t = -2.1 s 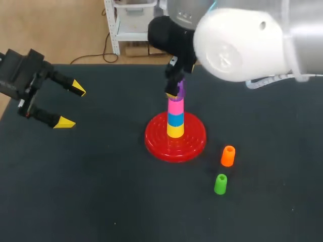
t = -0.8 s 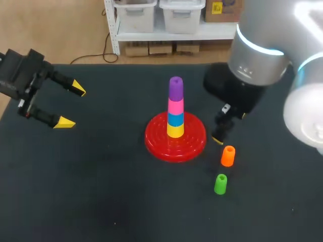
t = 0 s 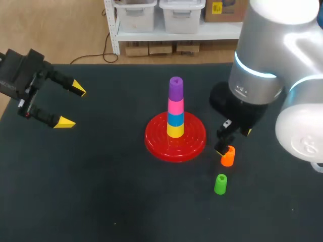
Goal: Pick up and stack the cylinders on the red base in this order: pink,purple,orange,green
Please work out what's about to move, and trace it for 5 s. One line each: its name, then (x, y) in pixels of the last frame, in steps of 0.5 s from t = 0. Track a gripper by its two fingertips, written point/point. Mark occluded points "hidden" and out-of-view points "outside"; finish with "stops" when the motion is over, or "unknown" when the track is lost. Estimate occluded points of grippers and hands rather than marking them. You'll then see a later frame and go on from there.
orange cylinder: (228, 156) (228, 156) (228, 156) (228, 156) (228, 156) (229, 156) (227, 144) (216, 122) (201, 98) (187, 73) (179, 70)
robot's right gripper: (223, 153)/(243, 133) (223, 163)/(244, 144) (223, 164)/(244, 146) (222, 164)/(243, 146) (224, 163)/(241, 150) (228, 159)/(235, 153) (226, 151)/(233, 145) (221, 107)/(228, 99) (208, 72)/(214, 63) (188, 72)/(192, 62) (180, 74)/(184, 64)

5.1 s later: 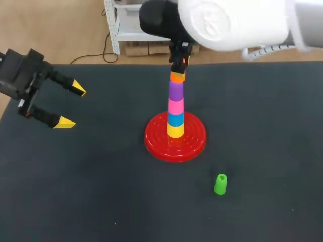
robot's right gripper: (180, 75)/(183, 66) (178, 74)/(182, 65) (177, 76)/(180, 67) (176, 74)/(180, 66) (178, 78)/(181, 69) (177, 80)/(181, 72) (178, 80)/(181, 72) (178, 80)/(181, 72) (171, 82)/(179, 65) (180, 79)/(193, 54) (204, 106)/(218, 79)

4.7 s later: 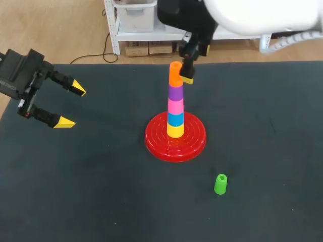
green cylinder: (221, 184) (221, 184) (221, 184) (221, 184) (221, 184) (221, 184) (221, 184) (221, 184) (221, 184) (222, 184) (221, 177)
robot's right gripper: (189, 81)/(203, 55) (209, 125)/(224, 98) (209, 162)/(229, 135) (210, 178)/(230, 152) (210, 188)/(229, 162) (213, 192)/(232, 167) (214, 196)/(234, 173) (213, 196)/(232, 173) (214, 197)/(233, 174) (220, 189)/(226, 180) (219, 182)/(225, 175)

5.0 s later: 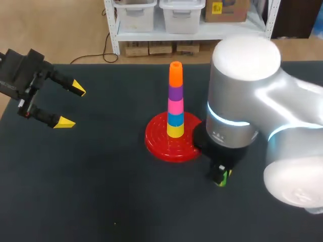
green cylinder: (221, 177) (228, 129) (215, 93) (202, 56) (186, 51) (178, 50) (177, 51) (176, 53) (176, 55) stops
robot's right gripper: (219, 182)/(225, 175) (227, 135)/(232, 128) (221, 82)/(226, 72) (202, 62)/(205, 53) (184, 53)/(186, 44) (178, 57)/(181, 49) (178, 59)/(181, 51) (176, 62)/(179, 54) (176, 61)/(178, 53) (176, 63)/(179, 56) (176, 65)/(179, 57)

